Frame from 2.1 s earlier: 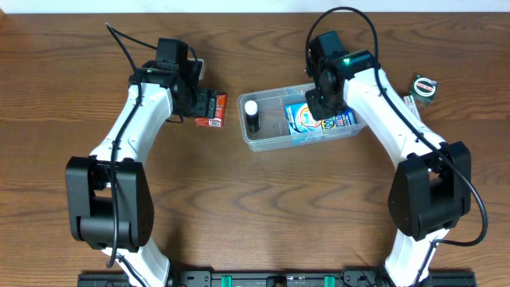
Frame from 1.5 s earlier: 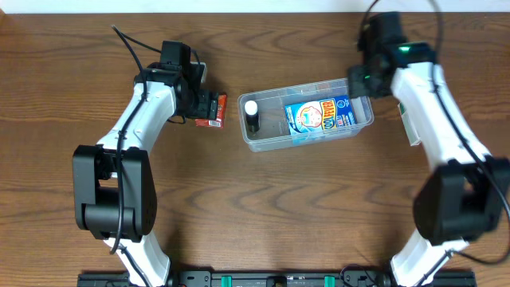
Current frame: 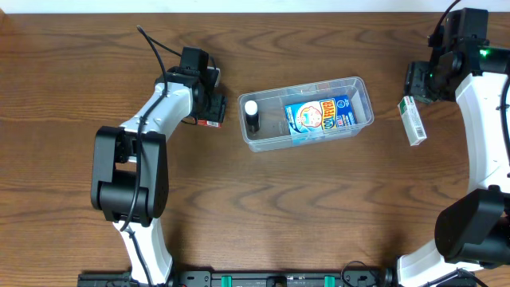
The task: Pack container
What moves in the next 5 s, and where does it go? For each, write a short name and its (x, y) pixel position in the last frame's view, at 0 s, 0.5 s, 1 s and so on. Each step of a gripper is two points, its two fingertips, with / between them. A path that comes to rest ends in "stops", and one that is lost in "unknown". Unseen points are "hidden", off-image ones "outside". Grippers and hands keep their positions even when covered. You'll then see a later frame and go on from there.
small red medicine box: (210, 110) (206, 114) (221, 90) (229, 76) hidden hidden hidden hidden hidden hidden hidden
robot's left gripper: (199, 108)/(221, 113) (193, 112)/(216, 116) (183, 88)/(210, 88) (231, 97)/(258, 97) (260, 109)/(286, 109) (258, 115)/(283, 115) (268, 121)/(293, 121) (266, 121)/(291, 121) (266, 125)/(289, 125) (262, 125)/(292, 126) (267, 119)/(291, 120)
robot's right gripper: (409, 84)/(439, 89) (409, 85)/(439, 89) (409, 84)/(439, 89) (407, 89)/(437, 94) (405, 90)/(436, 95) (405, 90)/(435, 95) (405, 90)/(435, 95) (401, 94)/(430, 99) stops

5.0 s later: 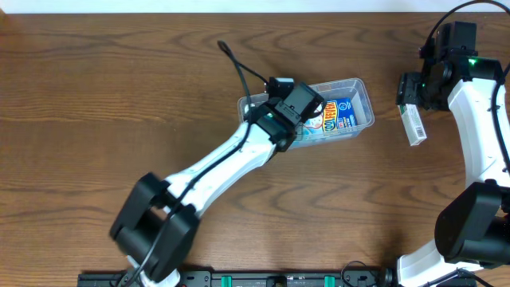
robot's left gripper: (267, 119)/(291, 120) (269, 125)/(270, 125) (263, 135)/(263, 135) (266, 147)/(267, 147) (266, 150)/(267, 150) (266, 151)/(266, 151) (261, 147)/(262, 147) (251, 140)/(252, 140) (249, 141)/(250, 141) (171, 117)/(197, 110) (132, 120)/(171, 103)
robot's right gripper: (401, 94)/(430, 99) (409, 100)/(409, 100) (357, 104)/(357, 104) (341, 107)/(341, 107) (341, 116)/(341, 116) (342, 117)/(342, 117) (343, 120)/(343, 120) (343, 121)/(343, 121) (340, 99)/(343, 98) (391, 89)/(409, 88) (410, 110)/(436, 111)

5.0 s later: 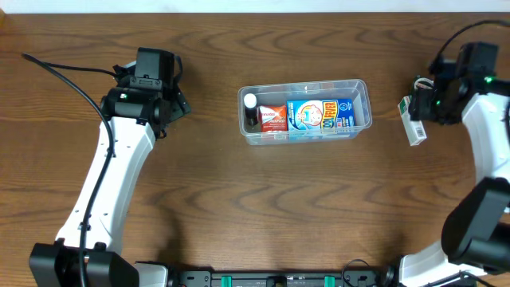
white Panadol box: (412, 120) (412, 120) (412, 120) (412, 120) (411, 120) (402, 108) (370, 74) (322, 106) (321, 116) (309, 114) (297, 112)
robot's right gripper: (410, 110)/(436, 111) (401, 125)/(425, 124) (409, 128)/(425, 128) (410, 127)/(424, 126) (411, 128)/(418, 128) (411, 115)/(419, 115) (358, 91)/(366, 85) (326, 112)/(332, 103) (326, 119)/(331, 110) (305, 111)/(308, 104) (300, 109)/(302, 104)

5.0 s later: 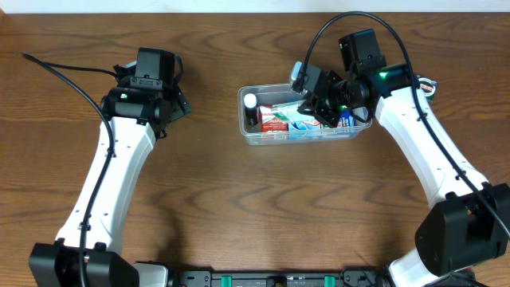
white Panadol box: (297, 112) (303, 123) (313, 127) (321, 126) (321, 127) (321, 129) (320, 129) (319, 131) (321, 129) (323, 124) (324, 121)
clear plastic container: (304, 112) (305, 115) (306, 119) (306, 121) stops
blue box with cartoon face: (320, 116) (321, 120) (322, 125) (322, 128) stops
robot's right gripper: (300, 109)/(302, 104) (304, 123)/(307, 119) (310, 136)/(321, 122) (316, 130)/(325, 119) (319, 138)/(319, 138) (320, 141)/(320, 141) (319, 140)/(319, 140) (317, 143)/(317, 143) (320, 128)/(320, 128) (322, 115)/(322, 115) (322, 111)/(322, 111)

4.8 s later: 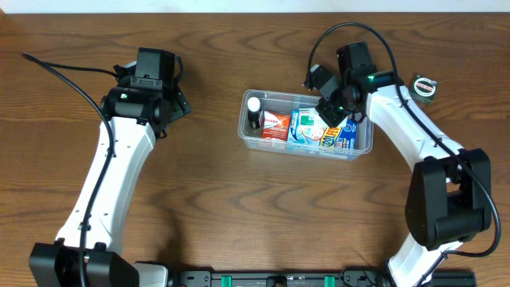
white Panadol box: (324, 120) (324, 124) (322, 129) stops
robot's right gripper: (322, 110)/(322, 110) (322, 119)/(322, 119) (320, 134)/(320, 134) (313, 133)/(313, 133) (327, 122)/(327, 122) (329, 124)/(329, 124) (324, 128)/(324, 128) (325, 124)/(325, 124) (352, 126)/(352, 126) (355, 129)/(355, 129) (347, 130)/(347, 130)

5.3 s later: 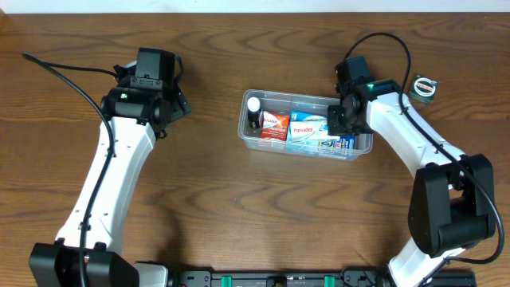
dark green box with round label: (423, 88) (423, 88) (423, 88) (423, 88) (423, 88) (423, 89) (424, 89) (419, 89) (396, 90) (371, 105) (355, 120)
robot's right gripper: (341, 129)/(341, 129) (339, 121)/(339, 121) (405, 103)/(405, 103) (423, 86)/(460, 101) (419, 80)/(454, 92) (411, 82)/(444, 93) (414, 84)/(445, 96) (418, 89)/(438, 96) (412, 78)/(434, 84) (352, 113)/(376, 115) (345, 121)/(368, 122)

